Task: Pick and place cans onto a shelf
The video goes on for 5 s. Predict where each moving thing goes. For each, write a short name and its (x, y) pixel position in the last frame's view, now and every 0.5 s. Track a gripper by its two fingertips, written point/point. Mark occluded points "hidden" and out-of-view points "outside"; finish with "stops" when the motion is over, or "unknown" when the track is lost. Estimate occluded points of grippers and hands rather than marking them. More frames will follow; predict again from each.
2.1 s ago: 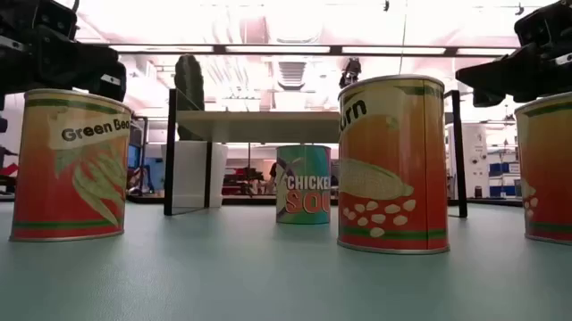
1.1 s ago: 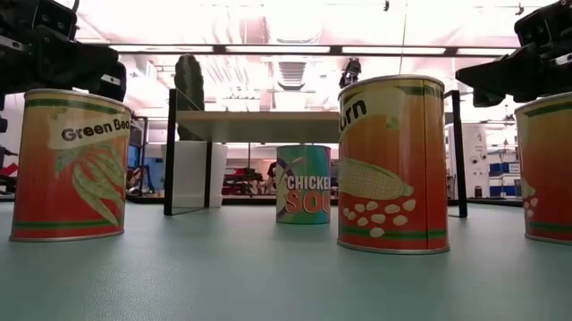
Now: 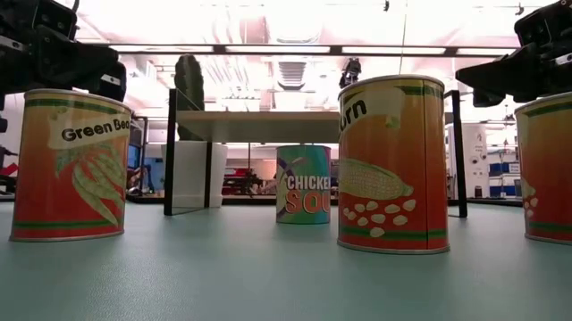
robot's left gripper: (115, 58)/(115, 58) (115, 58)/(115, 58) outside outside outside outside outside outside (87, 20)/(73, 6) (120, 53)/(73, 19) (119, 63)/(59, 33)
robot's right gripper: (458, 90)/(458, 90) (458, 90)/(458, 90) (454, 63)/(454, 63) (454, 55)/(454, 55) (458, 20)/(458, 20) (455, 9)/(455, 9) (455, 11)/(454, 11) (454, 11)/(454, 11) stops

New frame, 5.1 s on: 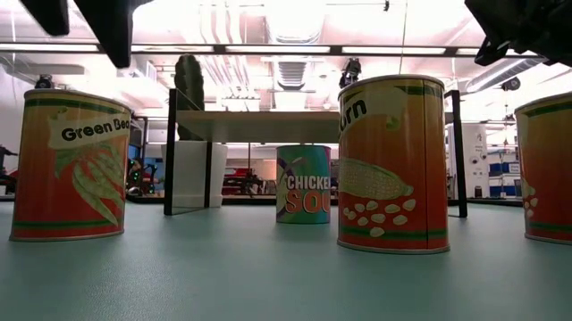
green beans can: (71, 166) (71, 166) (75, 166) (104, 127) (173, 54) (236, 26) (239, 50) (240, 71) (236, 80) (234, 85) (234, 85)
robot's left gripper: (121, 71)/(56, 43) (107, 110)/(38, 106) (101, 132)/(34, 138) (107, 121)/(54, 124) outside (235, 5)/(222, 5) (242, 39)/(230, 38) (241, 59)/(231, 55) (239, 72)/(226, 69) (242, 72)/(225, 69) (243, 51)/(230, 45)

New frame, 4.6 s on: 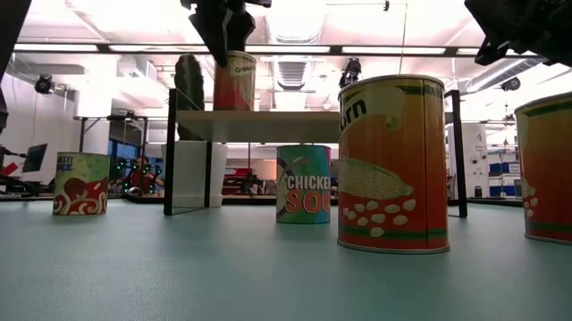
robot's left gripper: (241, 72)/(223, 69) (247, 43)/(236, 35) (272, 21)/(268, 19) (249, 37)/(249, 37) (243, 40)/(243, 40) (242, 45)/(242, 45) (234, 56)/(234, 56) (239, 50)/(239, 50) (248, 53)/(248, 53) (238, 49)/(238, 49) (254, 46)/(254, 46)

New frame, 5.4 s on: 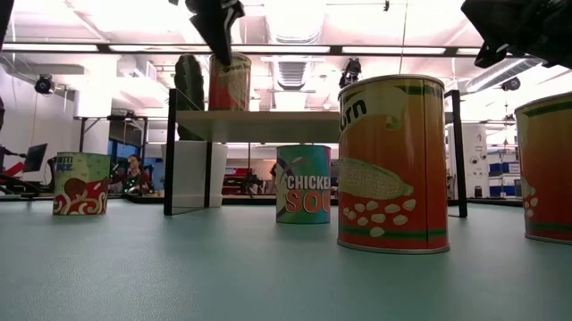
green beans can: (230, 86) (229, 90) (229, 93) (230, 94) (231, 95) (231, 99) stops
robot's left gripper: (227, 67)/(227, 67) (219, 67)/(219, 67) (218, 69)/(218, 69) (230, 74)/(230, 74) (231, 85)/(231, 85) (239, 88)/(239, 88) (236, 90)/(236, 90) (230, 90)/(230, 90) (231, 90)/(231, 90) (232, 91)/(232, 91) (264, 30)/(264, 30)

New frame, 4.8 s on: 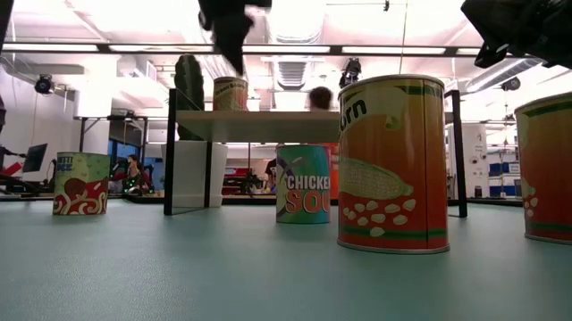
robot's left gripper: (243, 74)/(243, 74) outside outside outside outside outside outside outside outside outside outside
robot's right gripper: (450, 22)/(450, 22) (450, 20)/(450, 20) (439, 12)/(439, 12) (402, 15)/(402, 15) outside (366, 55)/(366, 55) (311, 80)/(311, 80) (306, 95)/(308, 96) (294, 100)/(316, 113) (285, 73)/(329, 110) (304, 80)/(350, 110)

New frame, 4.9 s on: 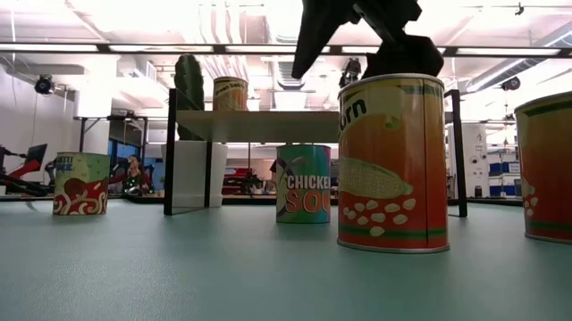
robot's right gripper: (306, 78)/(352, 111) (314, 88)/(359, 116) (340, 66)/(386, 112) (343, 56)/(398, 103) (353, 68)/(411, 112) (347, 92)/(404, 137) (365, 75)/(406, 109) (351, 31)/(387, 83) (372, 71)/(415, 108) (366, 81)/(413, 118) (379, 116)/(419, 141)

